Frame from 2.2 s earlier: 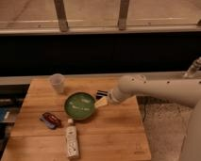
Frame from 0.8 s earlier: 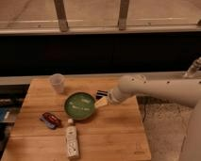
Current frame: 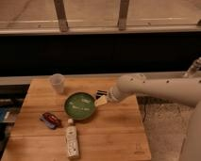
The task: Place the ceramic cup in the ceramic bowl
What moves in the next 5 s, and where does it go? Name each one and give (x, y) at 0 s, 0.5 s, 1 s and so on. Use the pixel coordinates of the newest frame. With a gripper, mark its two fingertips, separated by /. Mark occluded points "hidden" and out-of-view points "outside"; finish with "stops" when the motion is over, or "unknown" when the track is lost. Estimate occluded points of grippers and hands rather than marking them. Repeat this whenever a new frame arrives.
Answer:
robot's right gripper: (95, 106)/(113, 101) (87, 93)/(104, 86) (75, 86)/(91, 77) (75, 86)/(91, 77) (76, 85)/(91, 74) (66, 75)/(81, 65) (65, 73)/(80, 63) (59, 77)/(73, 67) (57, 81)/(70, 72) (56, 84)/(65, 77) (58, 82)/(60, 81)

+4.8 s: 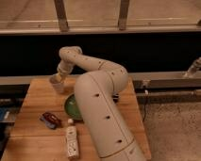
translucent white cup: (57, 83) (59, 80) (68, 72) (75, 72) (76, 80) (77, 89) (78, 95) (78, 97) (78, 98) (79, 101) (79, 101)
robot's right gripper: (57, 83)/(62, 80) (62, 79)/(62, 78) (70, 70)/(71, 69) (82, 71)/(83, 70) (87, 80)/(88, 80) (84, 90)/(85, 90) (82, 93)/(83, 93) (82, 94)/(83, 93) (82, 95)/(83, 95) (83, 99)/(84, 98) (80, 101)/(86, 97)

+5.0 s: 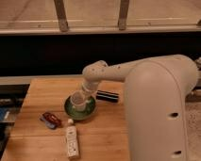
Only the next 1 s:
translucent white cup: (79, 101) (79, 100) (83, 99)
robot's right gripper: (80, 101)/(86, 97) (76, 102)/(91, 93) (77, 99)/(93, 89)

